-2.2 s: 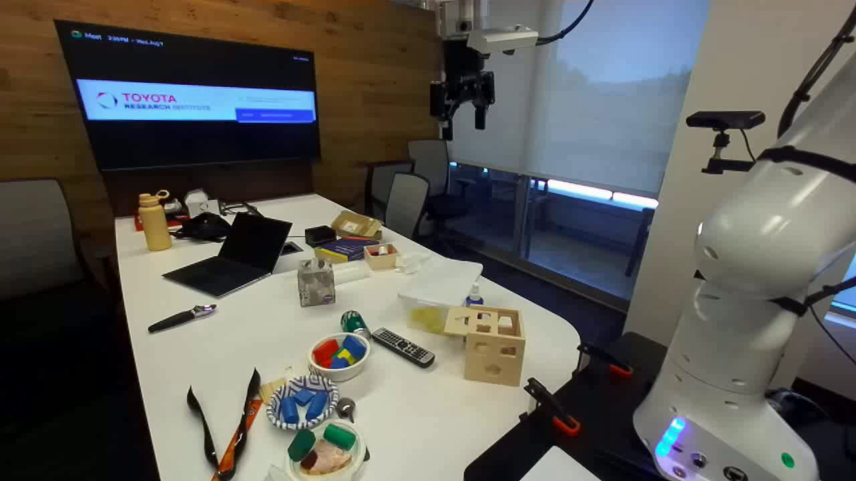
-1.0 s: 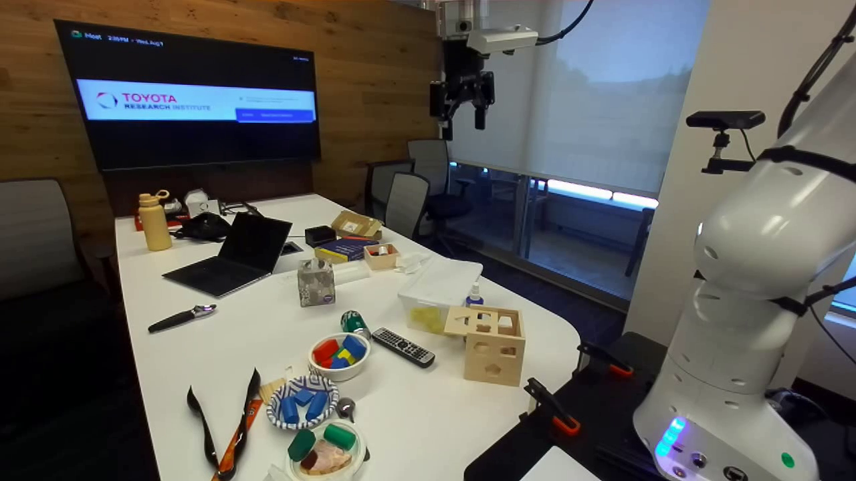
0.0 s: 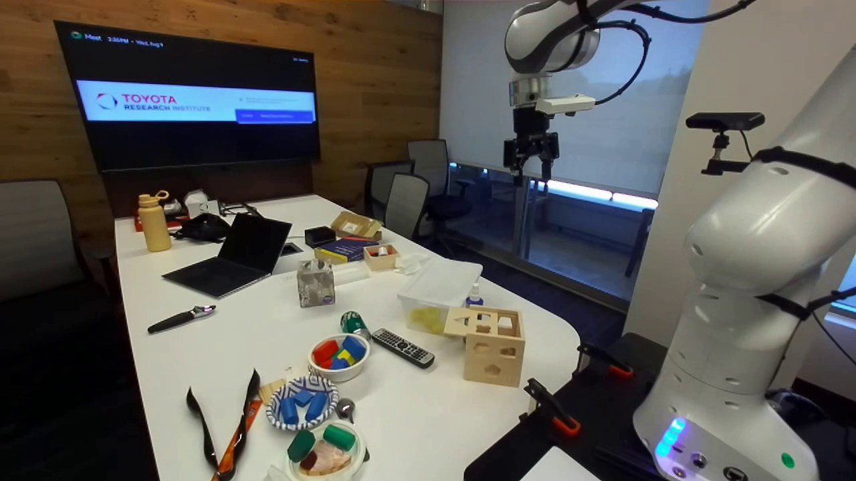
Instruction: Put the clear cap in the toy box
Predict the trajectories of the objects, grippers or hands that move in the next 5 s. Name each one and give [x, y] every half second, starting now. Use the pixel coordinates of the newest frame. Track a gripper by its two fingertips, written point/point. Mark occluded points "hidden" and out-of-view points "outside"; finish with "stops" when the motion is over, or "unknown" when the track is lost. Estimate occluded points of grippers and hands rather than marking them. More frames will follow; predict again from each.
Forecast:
gripper: [543, 179]/[518, 185] [547, 227]/[522, 236] [544, 226]/[520, 235] [546, 251]/[521, 262] [546, 273]/[521, 285] [541, 293]/[516, 303] [533, 305]/[508, 315] [521, 319]/[497, 328] [520, 325]/[496, 334] [518, 330]/[504, 335] [516, 330]/[509, 333]

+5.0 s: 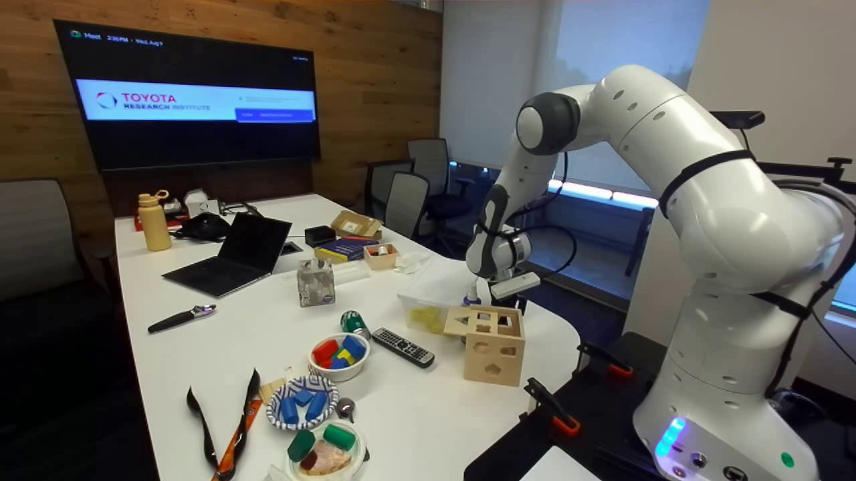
clear plastic cap: hidden [518, 295] [496, 267] [479, 266] [478, 271] [477, 277] [476, 277] [476, 277] [474, 278] stops
gripper: [516, 330]/[509, 333] [527, 293]/[520, 296] [498, 264]/[490, 266] [481, 265]/[473, 267] [480, 275]/[473, 277] [482, 279]/[475, 282] [481, 280]/[474, 283] [480, 280]/[473, 282] [479, 279]/[471, 282] stops

